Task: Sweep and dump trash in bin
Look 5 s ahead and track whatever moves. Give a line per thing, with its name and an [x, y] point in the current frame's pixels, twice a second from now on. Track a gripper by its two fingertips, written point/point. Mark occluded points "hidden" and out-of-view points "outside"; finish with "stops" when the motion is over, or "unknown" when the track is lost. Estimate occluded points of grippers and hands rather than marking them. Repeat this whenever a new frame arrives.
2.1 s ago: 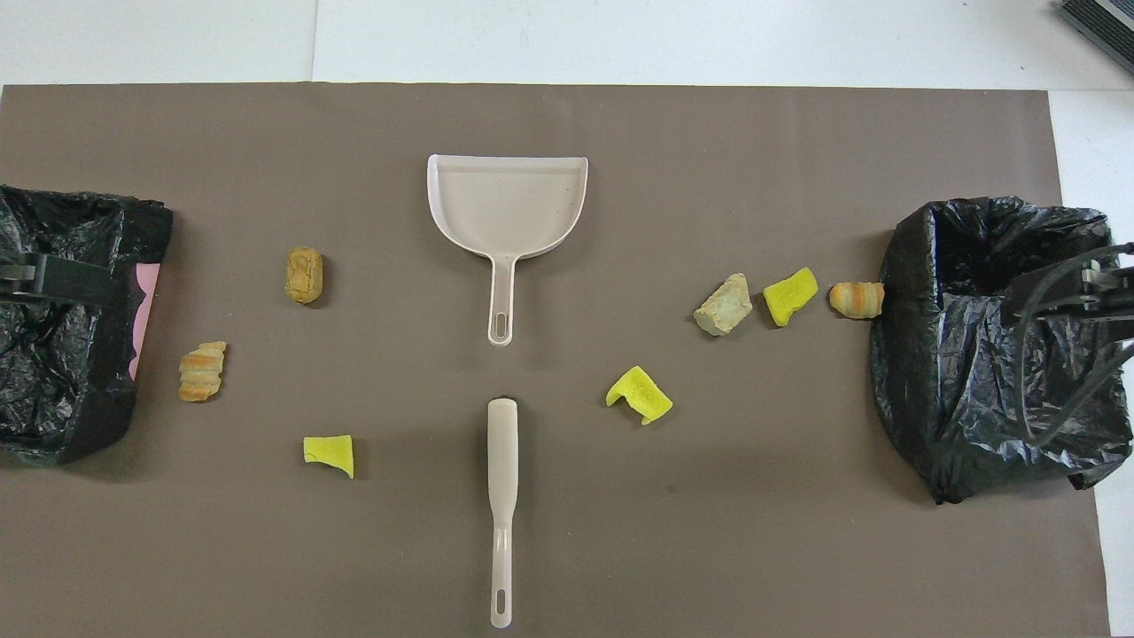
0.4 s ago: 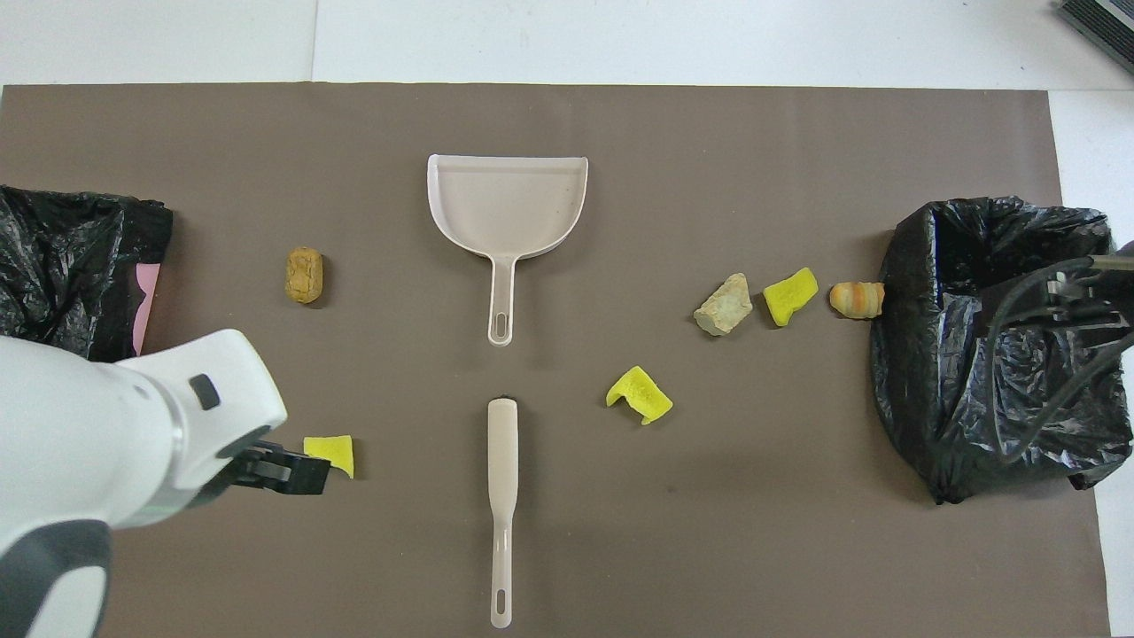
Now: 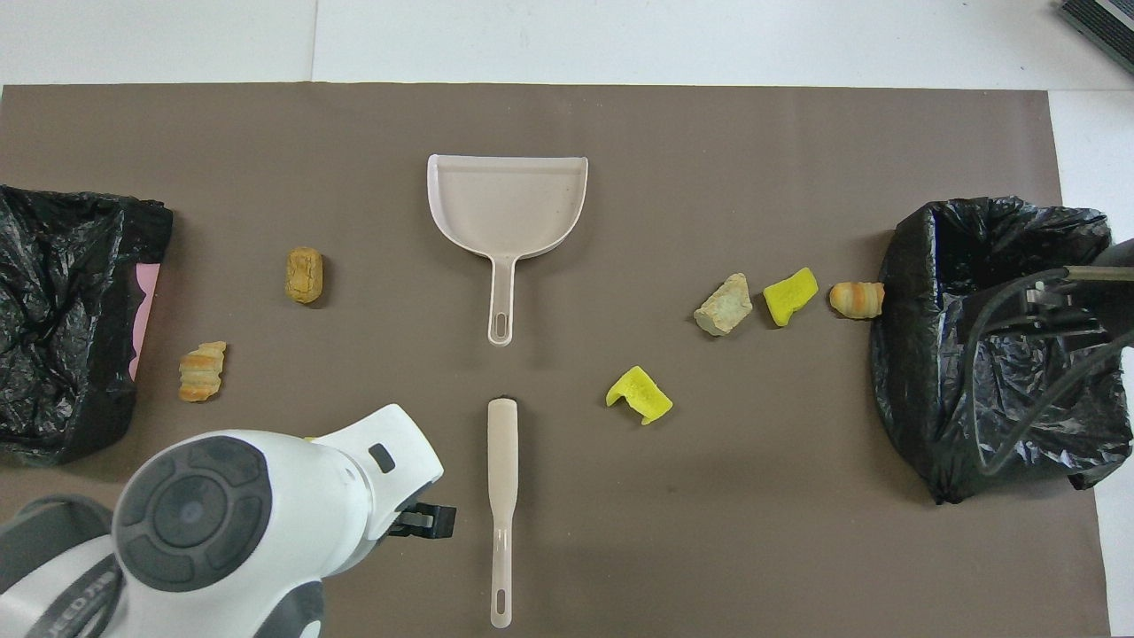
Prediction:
beige dustpan: [507, 223] [507, 223] [507, 223] [507, 223] [507, 223] [507, 223] [507, 223] [507, 223] [508, 223] [521, 223] [537, 215]
beige hand brush: [503, 510] [503, 510] [503, 510] [503, 510] [490, 499] [443, 462] [356, 423] [222, 396] [193, 423] [171, 430] [159, 437]
robot's left gripper: [432, 515]/[348, 504] [517, 547]/[442, 542] [533, 555]/[469, 552] [525, 556]/[471, 554] [506, 555]/[488, 554] [470, 515]/[451, 517] [318, 450]/[296, 456] [218, 454]/[197, 460] [197, 469]/[175, 474] [185, 474]/[162, 479] [177, 483]/[154, 489]
robot's right gripper: [1063, 336]/[963, 330] [1035, 325]/[939, 323] [920, 280]/[835, 285] [760, 276]/[681, 275] [679, 258]/[604, 251] [602, 265]/[531, 253] [565, 294]/[499, 284] [546, 298]/[490, 292] [533, 299]/[494, 296] [525, 299]/[502, 297] [550, 285]/[527, 284]

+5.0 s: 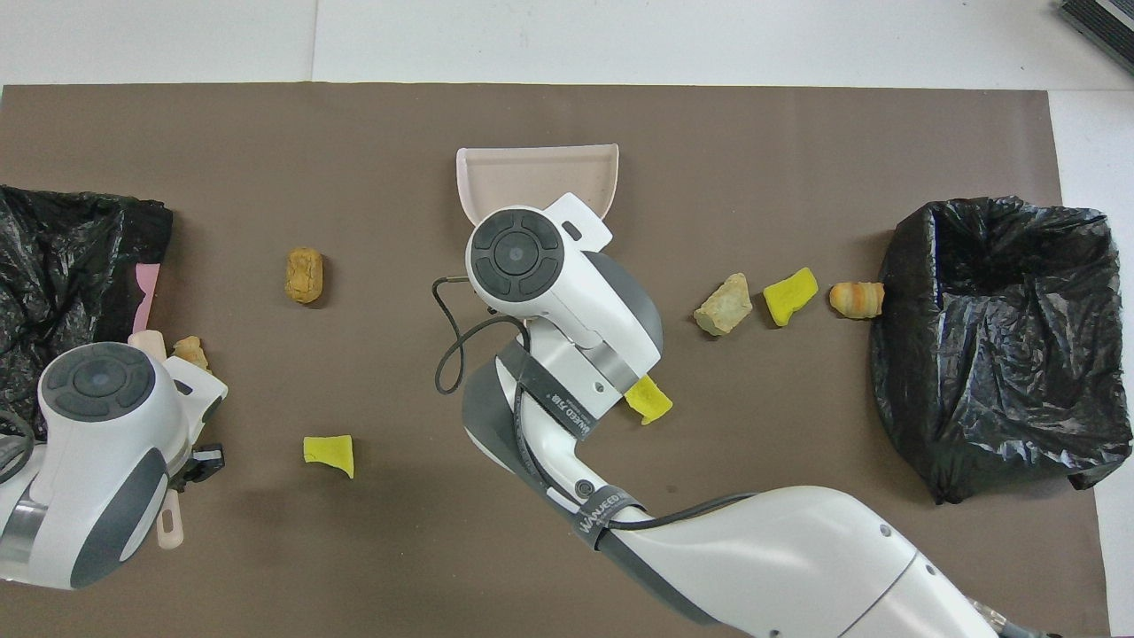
beige dustpan: [539, 214] [565, 195] [574, 238] [576, 300] [560, 336] [553, 340] stops
beige hand brush: [158, 438] [227, 417] [281, 397] [297, 384] [268, 352] [261, 324] [317, 338] [401, 379] [494, 416] [493, 407] [416, 428]
brown bread nugget: [305, 275] [305, 274] [311, 271] [319, 264] [319, 264] [329, 266] [384, 284] [466, 314] [547, 338] stops
striped croissant piece: [191, 365] [241, 342] [306, 325] [342, 321] [342, 321] [342, 321] [368, 334] [449, 368] [550, 391] stops
robot's left gripper: [179, 485]/[156, 490] [246, 460]/[225, 464] [296, 441]/[276, 442] [305, 424]/[284, 423] [253, 383]/[233, 381] [268, 353]/[250, 349] [306, 382]/[289, 377] [407, 426]/[390, 422] [498, 462]/[481, 459] [483, 459]/[464, 460] [384, 488]/[363, 492]
robot's right gripper: [555, 283]/[532, 283] [612, 262]/[589, 271] [654, 285]/[637, 303] [667, 306]/[664, 330] [644, 315]/[645, 338] stops

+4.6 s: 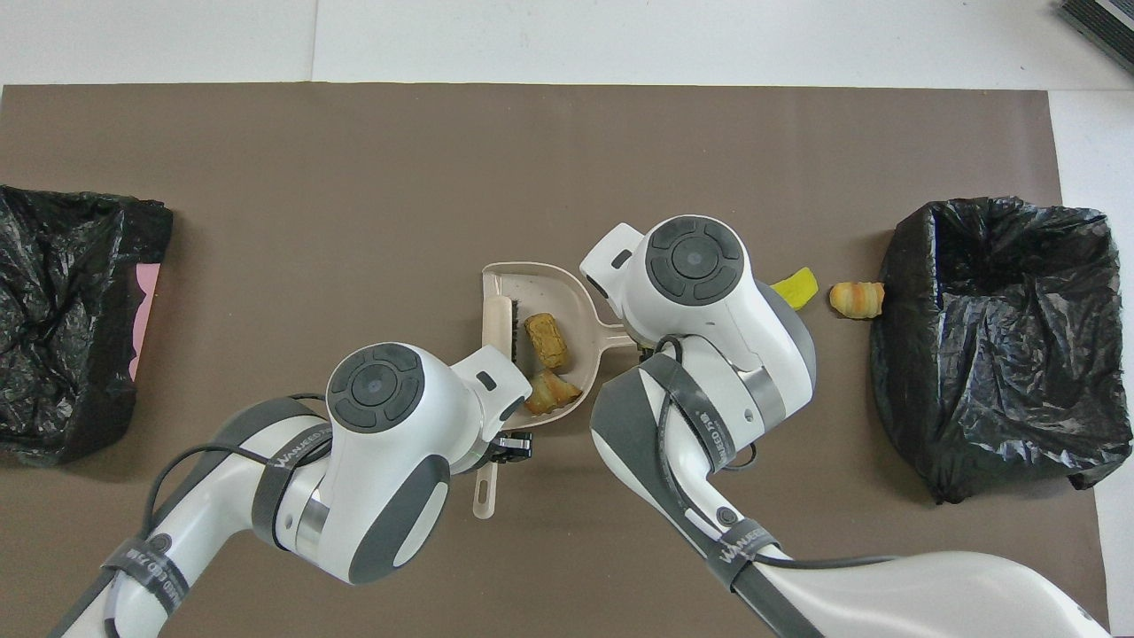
beige dustpan: [553, 342] [553, 342] [553, 342] [553, 342] [553, 342] [534, 349] [525, 351] [520, 349] [537, 331] [611, 295] [693, 262]
beige hand brush: [493, 406] [398, 434] [311, 467] [267, 508] [262, 523] [326, 475] [403, 426] [453, 389] [415, 374] [454, 440] [491, 503]
brown bread nugget: [546, 340] [546, 340] [546, 340] [546, 340] [546, 340] [528, 346] [518, 349] [511, 327] [526, 307] [605, 270] [691, 237]
striped croissant piece: [547, 392] [547, 392] [547, 392] [547, 392] [547, 392] [526, 397] [514, 399] [533, 375] [547, 355] [624, 324] [708, 297]
yellow sponge wedge: hidden hidden [330, 454] [330, 454] [330, 454] [363, 446] [428, 408] [489, 382] [491, 363] [561, 329] [639, 299]
robot's left gripper: [468, 462]/[448, 463] [367, 493]/[346, 497] [312, 519]/[290, 526] [287, 556]/[266, 564] [301, 547]/[282, 556] [376, 497]/[359, 505] [458, 453]/[441, 460] [488, 427]/[471, 433] [433, 417]/[414, 420] [435, 451]/[415, 453] [510, 566]/[491, 567]
robot's right gripper: [644, 320]/[645, 343] [644, 320]/[645, 343] [644, 320]/[645, 343] [644, 321]/[645, 345] [645, 325]/[646, 348] [624, 339]/[623, 361] [611, 342]/[610, 365] [610, 342]/[608, 365] [631, 324]/[628, 347] [696, 289]/[689, 313] [832, 274]/[826, 300]

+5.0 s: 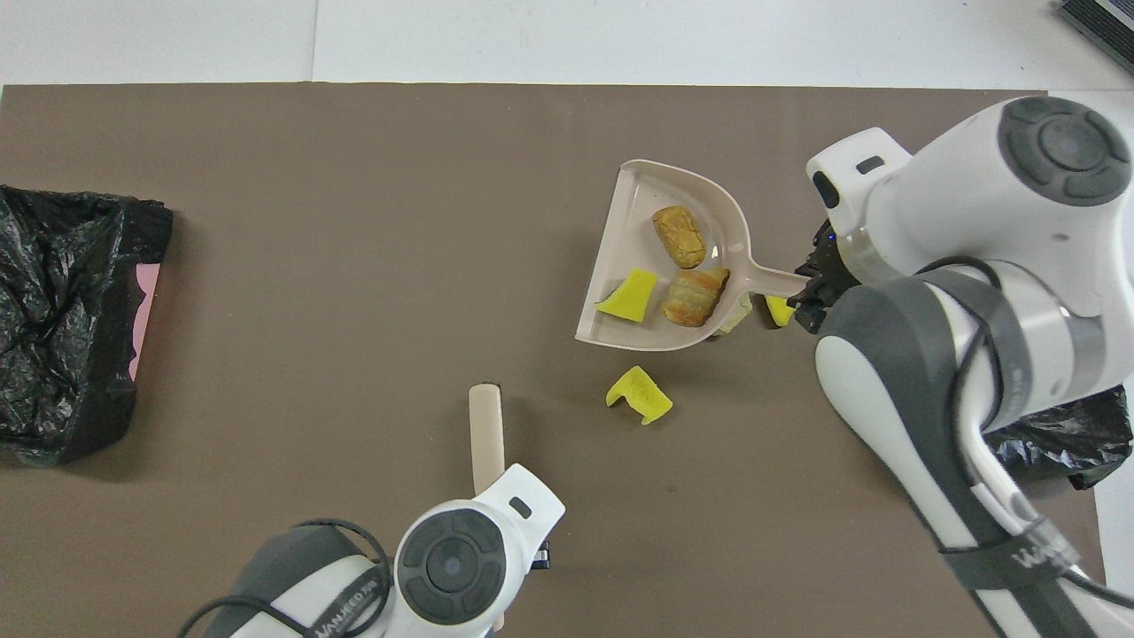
beige dustpan: [680, 260] [870, 285] [1051, 311] [1127, 349] [1131, 356] [1094, 337] [937, 271] [800, 235] [701, 221] [596, 234] [553, 245]
beige hand brush: [491, 502] [499, 522] [507, 541] stops
brown bread nugget: [679, 236] [862, 259] [1035, 282] [1076, 316] [1007, 319] [994, 319] [996, 317] hidden [996, 317] stops
striped croissant piece: [696, 296] [879, 318] [1053, 341] [1104, 370] [1049, 359] [1041, 346] [1038, 344] hidden [1038, 344] stops
yellow sponge wedge: [627, 298] [812, 323] [988, 348] [1048, 381] [1019, 388] [1022, 383] [1021, 393] hidden [1021, 393] stops
robot's left gripper: [508, 560]/[488, 562] [518, 591]/[500, 593] [524, 591]/[494, 594] [553, 575]/[483, 576] [459, 427]/[381, 421] [294, 316]/[202, 302] [152, 292]/[45, 272] [137, 283]/[31, 258] [125, 283]/[18, 260] [106, 286]/outside [99, 289]/outside
robot's right gripper: [819, 275]/[813, 300] [1034, 278]/[1030, 305] outside outside outside outside [1070, 311]/[1053, 336] [836, 298]/[813, 309] [684, 294]/[660, 297] [572, 325]/[549, 324] [556, 321]/[516, 319]

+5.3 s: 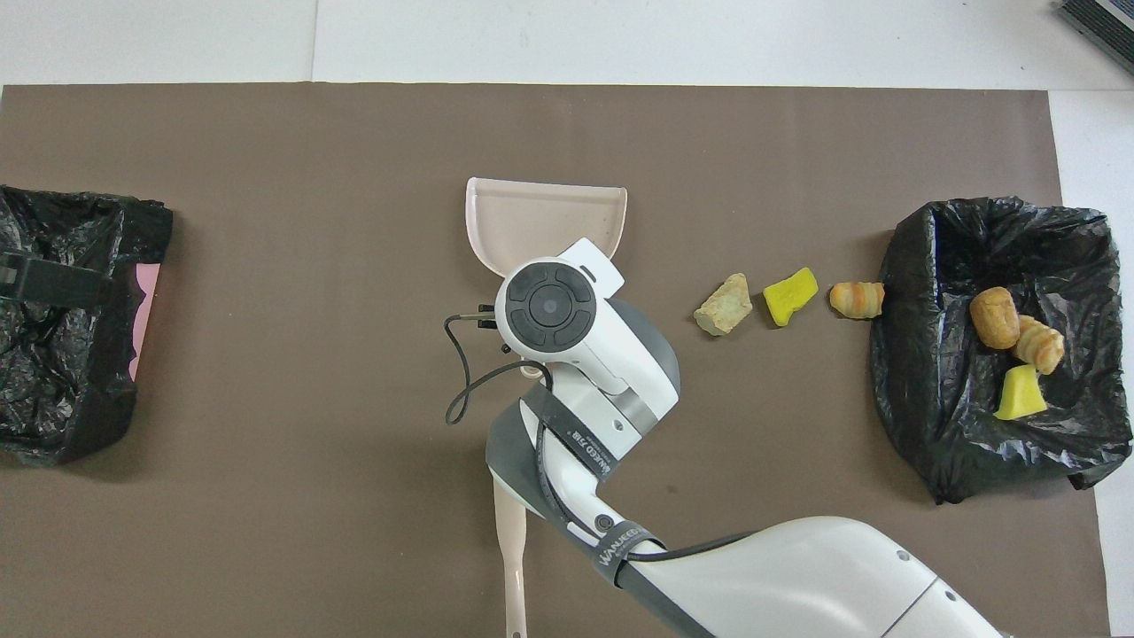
beige dustpan: [544, 246] [544, 246] [544, 246] [544, 246] [544, 246] [543, 246] [538, 246] [496, 261] [454, 275] [427, 324] [450, 357]
beige hand brush: [512, 546] [512, 546] [512, 546] [512, 546] [513, 543] [524, 530] [566, 507] [706, 438] [845, 368] [863, 346] [798, 337]
pale bread chunk: [723, 305] [723, 305] [723, 305] [723, 305] [723, 305] [723, 305] [723, 305] [723, 305] [723, 305] [723, 305] [691, 317]
yellow sponge piece: [790, 296] [790, 296] [790, 296] [790, 296] [790, 296] [790, 296] [790, 296] [790, 296] [790, 296] [790, 296] [742, 304]
small striped bread roll: [856, 299] [856, 299] [856, 299] [856, 299] [856, 299] [856, 299] [856, 299] [856, 299] [856, 299] [852, 299] [784, 299]
robot's left gripper: [100, 290]/outside [207, 280]/[111, 253] [409, 305]/[329, 283] [528, 319]/[458, 308] [549, 318]/[484, 312] [555, 322]/[515, 319] [538, 310]/[517, 308] [480, 314]/[459, 304] [397, 318]/[383, 299] [331, 343]/[327, 320] [356, 381]/[353, 358]
robot's right gripper: [576, 332]/[508, 330] [551, 429]/[481, 433] [549, 550]/[479, 559] [549, 593]/[498, 598] [537, 590]/[506, 592] [536, 570]/[517, 570] [636, 530]/[615, 527] [748, 449]/[727, 444] [885, 394]/[864, 393] [876, 380]/[856, 379] [790, 380]/[771, 381]

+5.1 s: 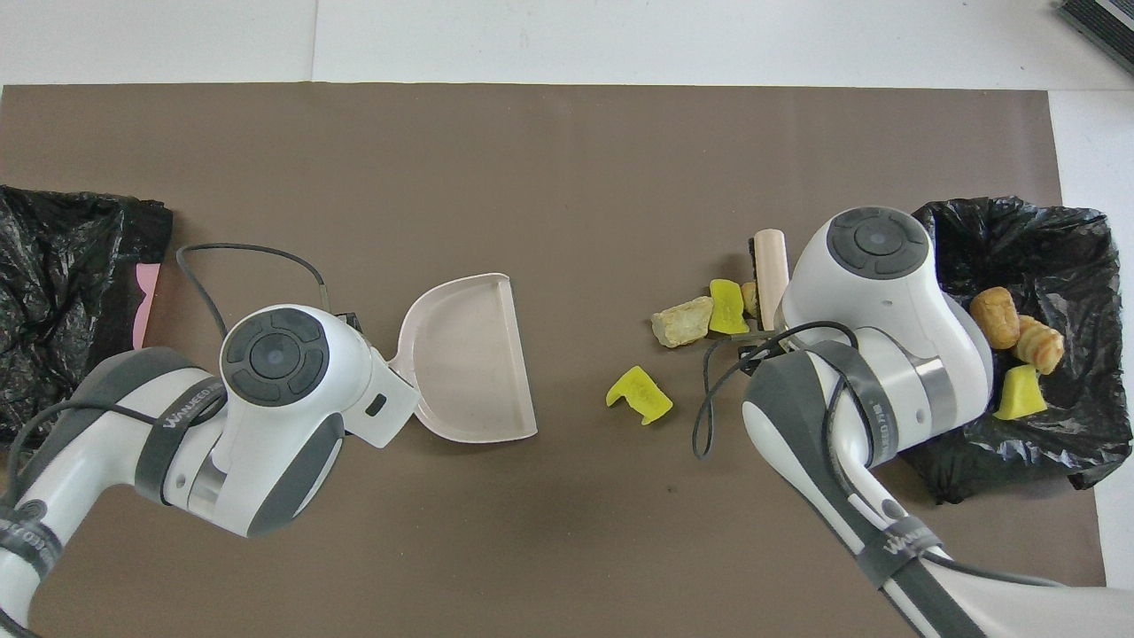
beige dustpan: [457, 363] [493, 374] [494, 372] [494, 372] [494, 374] [495, 381] [497, 390] [502, 400] stops
beige hand brush: [781, 335] [836, 309] [807, 331] [720, 354] [589, 393] [608, 386] [665, 407] [703, 444] [672, 449] [606, 438] [602, 431]
notched yellow sponge piece: [640, 393] [640, 393] [640, 393] [640, 393] hidden [636, 413] [636, 413] [636, 413] [612, 414] [570, 416] [563, 415]
pale bread chunk: [682, 321] [682, 321] [677, 323] [599, 355] [510, 430] [498, 436] [495, 442] [500, 448] [500, 450] [496, 448] [491, 445]
yellow sponge piece: [728, 307] [728, 307] [723, 309] [645, 344] [555, 407] [542, 418] [538, 429] [542, 439] [543, 446] [537, 452] [532, 450]
small striped bread roll: [765, 299] [765, 299] [760, 301] [678, 329] [548, 374] [529, 383] [523, 391] [529, 400] [525, 403] [510, 401] [503, 399]
robot's left gripper: [368, 385]/[365, 363] [405, 399]/[401, 377] [404, 412]/[397, 381] [403, 418]/[395, 390] [406, 412]/[400, 390] [405, 411]/[402, 389] [404, 408]/[403, 386] [412, 411]/[412, 389] [414, 414]/[414, 392] [413, 414]/[413, 392] [405, 411]/[405, 389]
robot's right gripper: [794, 374]/[774, 375] [852, 346]/[833, 348] [815, 362]/[797, 365] [721, 391]/[704, 395] [606, 429]/[589, 433] [609, 422]/[591, 424] [690, 437]/[671, 438] [732, 495]/[713, 495] [657, 496]/[639, 496] [577, 476]/[558, 475] [630, 467]/[611, 465]

